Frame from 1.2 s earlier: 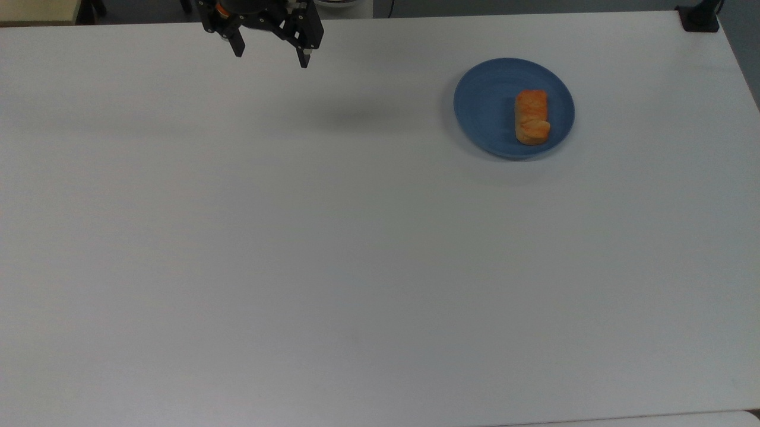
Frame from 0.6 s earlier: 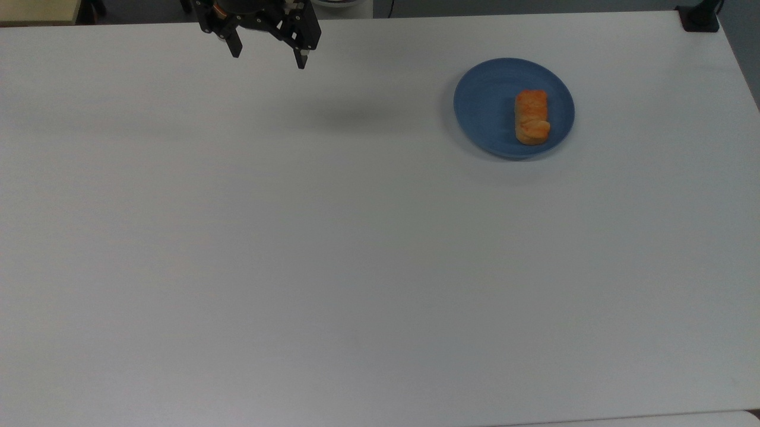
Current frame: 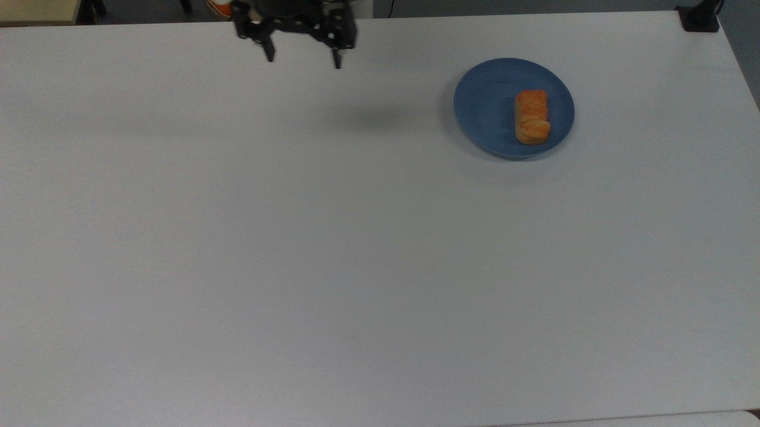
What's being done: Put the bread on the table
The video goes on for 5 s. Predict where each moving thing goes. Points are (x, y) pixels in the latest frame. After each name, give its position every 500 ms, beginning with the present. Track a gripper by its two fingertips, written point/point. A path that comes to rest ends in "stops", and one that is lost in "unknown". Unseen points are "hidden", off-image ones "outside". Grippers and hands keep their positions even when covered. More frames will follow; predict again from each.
golden bread roll: (532, 117) (532, 117) (532, 117) (532, 117) (532, 117) (532, 117) (532, 117) (533, 116) (517, 91) (470, 66) (344, 62)
black robot gripper: (271, 61)/(337, 68) (399, 54)/(467, 59) (486, 61)/(549, 67) (510, 87)/(565, 95) (511, 103)/(563, 112) (508, 113)/(552, 119) (514, 113)/(546, 118) (523, 109)/(543, 113) (508, 80)/(527, 84) (461, 50)/(482, 54) (333, 45)/(356, 49)

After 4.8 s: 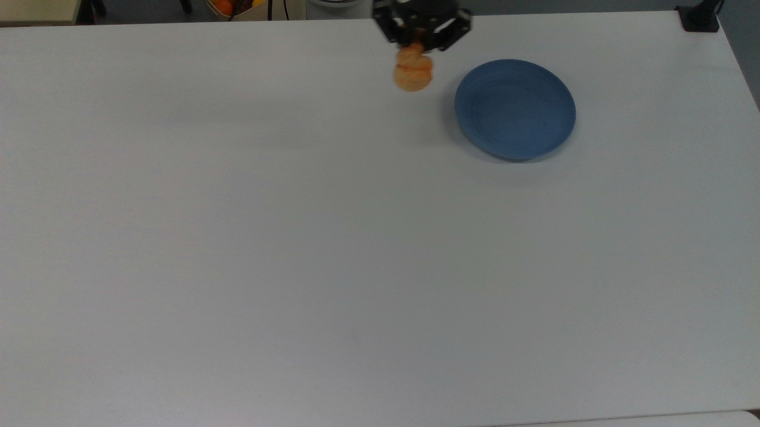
golden bread roll: (413, 63) (219, 60) (97, 58) (69, 85) (77, 112) (86, 120) (95, 122) stops
black robot gripper: (403, 46)/(425, 50) (208, 44)/(230, 47) (88, 42)/(111, 48) (61, 72)/(82, 79) (69, 101)/(89, 107) (74, 111)/(98, 117) (70, 115)/(109, 122) (67, 113)/(113, 122) (57, 111)/(109, 122) (67, 93)/(125, 106) (198, 74)/(267, 86)

